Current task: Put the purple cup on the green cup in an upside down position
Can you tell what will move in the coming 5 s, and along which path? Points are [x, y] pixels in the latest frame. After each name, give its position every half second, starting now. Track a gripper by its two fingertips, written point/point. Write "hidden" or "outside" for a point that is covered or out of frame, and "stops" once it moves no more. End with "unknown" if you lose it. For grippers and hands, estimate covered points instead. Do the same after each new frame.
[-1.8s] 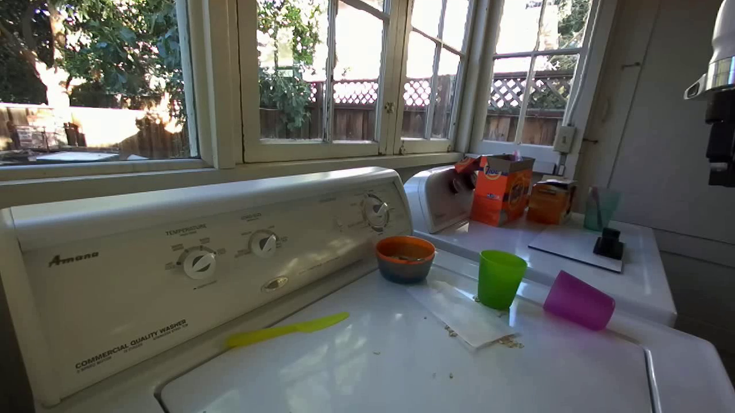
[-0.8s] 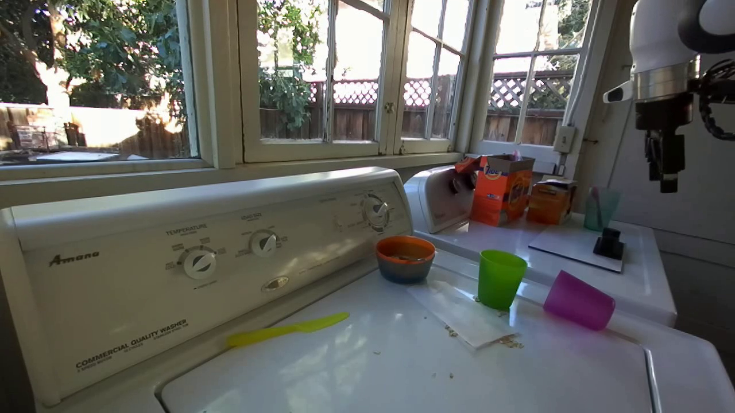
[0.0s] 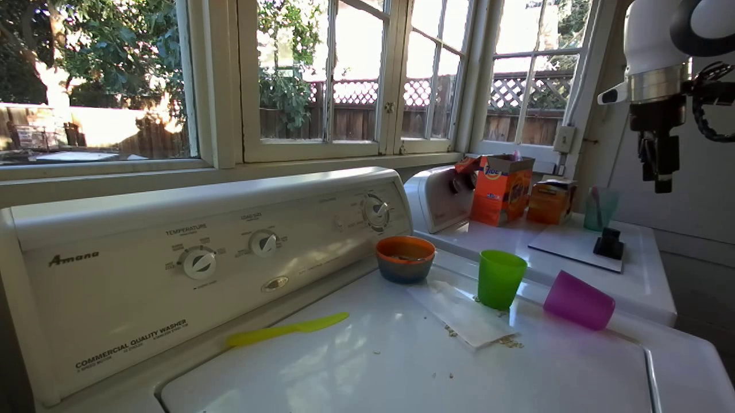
purple cup: [579, 301] [579, 301] [579, 301] [579, 301] [579, 301] [575, 299] [569, 298] [563, 296] stops
gripper: [650, 180]/[663, 192] [620, 188]/[623, 201] [621, 218]/[619, 228] [626, 230]/[625, 240] [618, 251]/[621, 262] [597, 280]/[603, 293] [583, 290]/[593, 305] [575, 276]/[584, 290] [573, 278]/[583, 293] [578, 298]/[587, 313] [575, 302]/[583, 317]

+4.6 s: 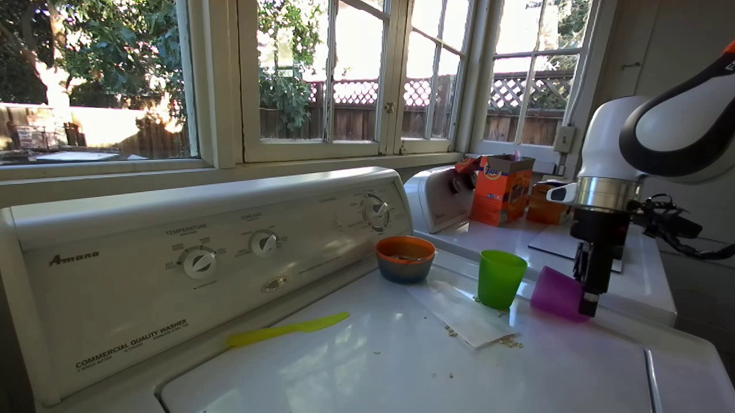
purple cup: [564, 296] [563, 295] [565, 291] [570, 282] [596, 257] [590, 251] [563, 252] [545, 241] [534, 234] [523, 229] [519, 227]
gripper: [578, 301]/[587, 316] [575, 302]/[583, 318] [572, 304]/[580, 318] [577, 290]/[590, 308] [608, 256]/[630, 273] [603, 242]/[631, 257] [568, 243]/[599, 256] [546, 227]/[578, 238] [529, 219]/[562, 229] [518, 210]/[552, 219] [510, 206]/[545, 215]

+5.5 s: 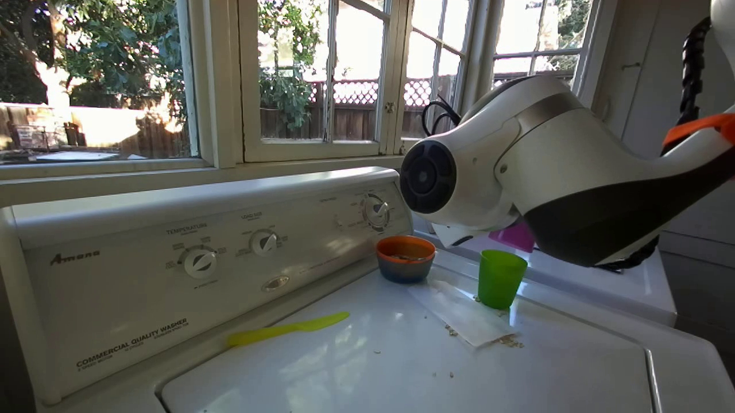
gripper: [506, 206]/[542, 213] [502, 208]/[538, 214] [496, 208]/[533, 214] [492, 208]/[529, 213] [495, 207]/[532, 212] [498, 208]/[537, 212] [500, 212]/[538, 216] [499, 212]/[537, 216] [495, 213]/[533, 218] [492, 214]/[529, 218] [488, 213]/[525, 217]

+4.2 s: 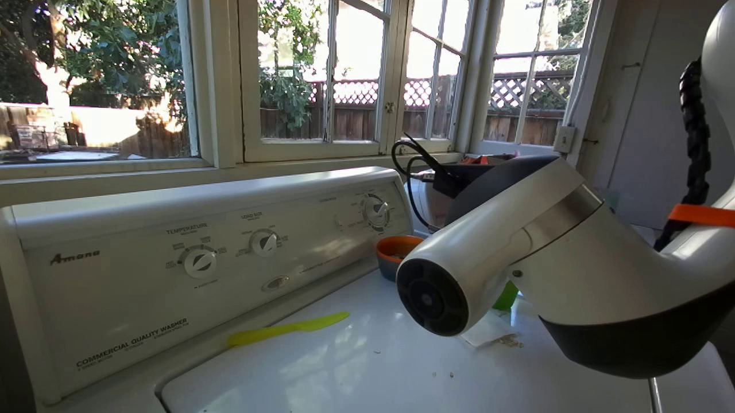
gripper: [494, 214]/[532, 219] [490, 213]/[528, 218] [486, 212]/[524, 216] [484, 209]/[521, 214] [483, 204]/[521, 210] [488, 201]/[526, 206] [495, 196]/[533, 202] [502, 196]/[541, 202] [507, 203]/[546, 209] stops

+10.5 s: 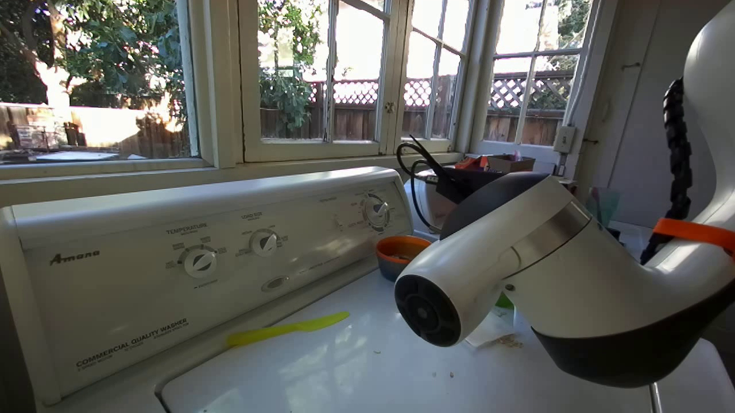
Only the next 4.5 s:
gripper: [488, 213]/[540, 222] [482, 206]/[534, 218] [477, 194]/[527, 208] [477, 190]/[527, 206] [482, 186]/[529, 208] [488, 176]/[531, 202] [491, 166]/[526, 194] [489, 155]/[513, 184] [496, 149]/[512, 176] [508, 150]/[520, 174]

